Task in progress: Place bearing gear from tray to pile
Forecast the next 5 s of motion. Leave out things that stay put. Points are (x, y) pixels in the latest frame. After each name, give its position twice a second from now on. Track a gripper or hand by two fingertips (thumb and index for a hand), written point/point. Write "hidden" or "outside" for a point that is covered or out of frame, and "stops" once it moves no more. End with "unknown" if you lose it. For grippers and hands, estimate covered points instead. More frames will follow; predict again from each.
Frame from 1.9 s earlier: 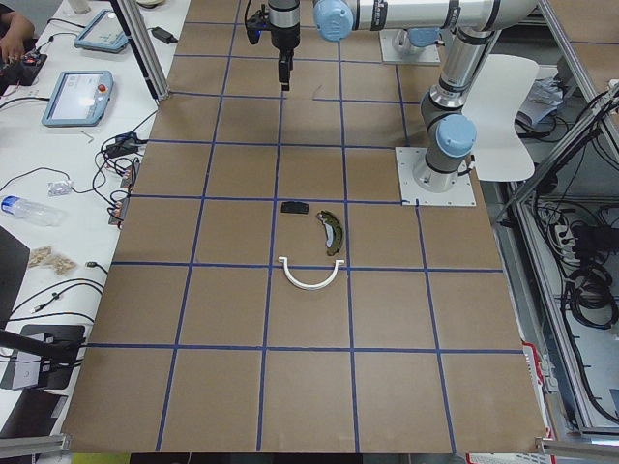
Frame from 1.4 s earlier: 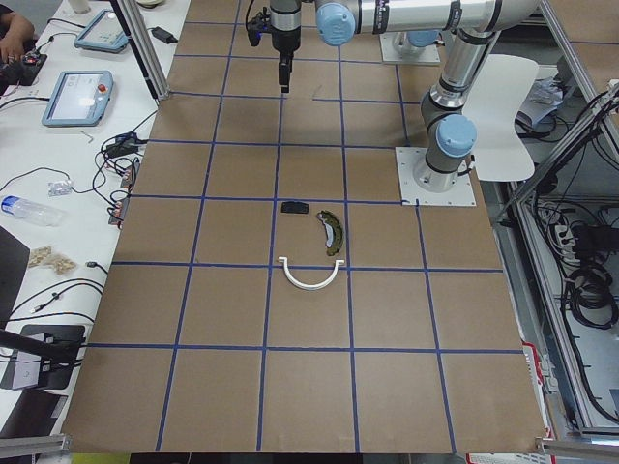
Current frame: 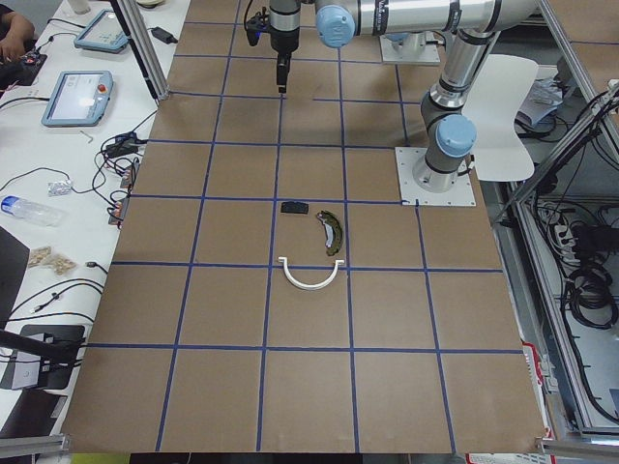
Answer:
robot's right gripper: outside outside outside outside outside outside outside outside outside outside (295, 39)/(296, 36)

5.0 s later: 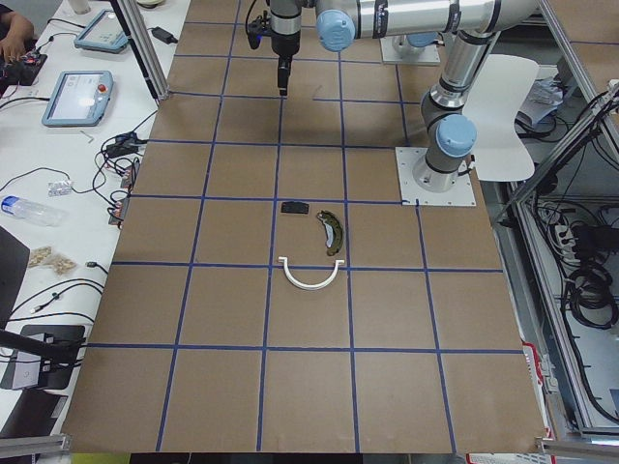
robot's left gripper: (284, 96)/(287, 77) (284, 96)/(287, 77) (284, 96)/(287, 77) (284, 97)/(287, 77) (284, 101)/(287, 81) (295, 105)/(297, 86) (307, 105)/(308, 87) (313, 110)/(313, 93) (316, 116)/(316, 100) (316, 118)/(316, 106) (317, 120)/(317, 109)
robot's right gripper: (294, 38)/(296, 34) (307, 80)/(309, 76) (313, 104)/(314, 100) (302, 101)/(306, 89) (294, 62)/(297, 49) (295, 17)/(297, 6) outside outside outside outside outside

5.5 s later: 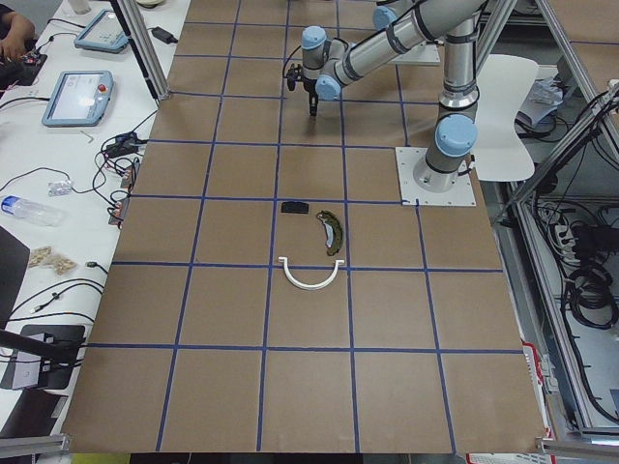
small black bearing gear: (312, 114) (296, 122) (288, 150) (286, 191) (287, 216) (290, 220) (293, 224) stops
small black bearing gear: hidden hidden hidden hidden (306, 93) (306, 101) (306, 110) stops
robot's left gripper: (314, 116)/(314, 112) (298, 120)/(299, 116) (281, 153)/(282, 148) (283, 200)/(285, 195) (289, 221)/(291, 215) (292, 224)/(293, 218) (294, 226)/(296, 219) (292, 229)/(296, 213) (267, 206)/(275, 184) (263, 135)/(267, 115) (282, 110)/(283, 92)
robot's right gripper: outside outside (282, 26)/(283, 23) (299, 72)/(301, 69) (310, 102)/(313, 98) (306, 104)/(311, 97) (289, 75)/(295, 62) (285, 13)/(290, 0) outside outside outside

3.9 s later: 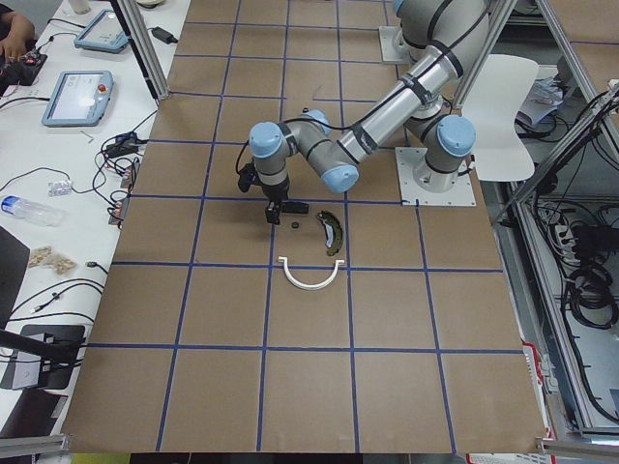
small black bearing gear: (306, 110) (306, 110) (306, 110) (306, 110) hidden hidden hidden hidden (301, 110) (280, 131) (268, 155)
human hand: (22, 53)/(15, 61) (22, 53)/(15, 61) (22, 53)/(15, 60) (22, 53)/(15, 60) outside outside outside outside (22, 42)/(29, 46) (23, 52)/(30, 54) (24, 58)/(30, 60)
robot's left gripper: (276, 221)/(283, 198) (260, 149)/(265, 129) (279, 112)/(280, 94) (294, 112)/(293, 95) (304, 119)/(303, 102) (306, 120)/(305, 106) (307, 120)/(306, 108) (308, 118)/(307, 108) (303, 113)/(302, 109) (280, 116)/(281, 111) (269, 165)/(270, 160)

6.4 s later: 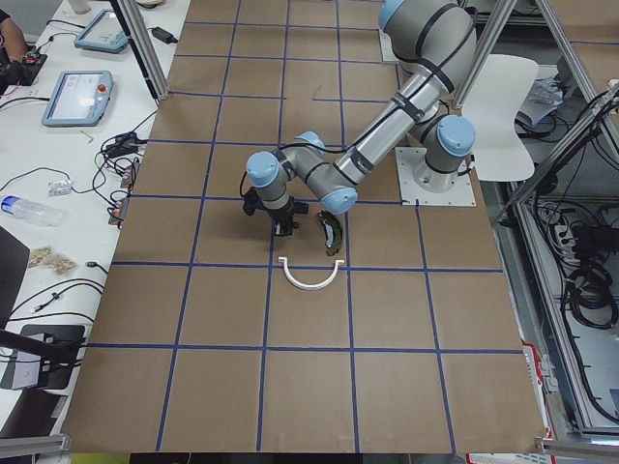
human hand: (19, 59)/(25, 62) (20, 58)/(26, 61) (20, 58)/(26, 60) (20, 57)/(27, 59) (22, 55)/(29, 57) (24, 54)/(31, 56) stops
robot's left gripper: (290, 234)/(292, 227) (291, 234)/(293, 228) (295, 234)/(297, 228) (297, 235)/(298, 228) (291, 237)/(296, 221) (271, 206)/(277, 182) (259, 132)/(264, 109) (269, 87)/(275, 67) (286, 76)/(293, 57) (295, 81)/(301, 62) (297, 85)/(303, 65)

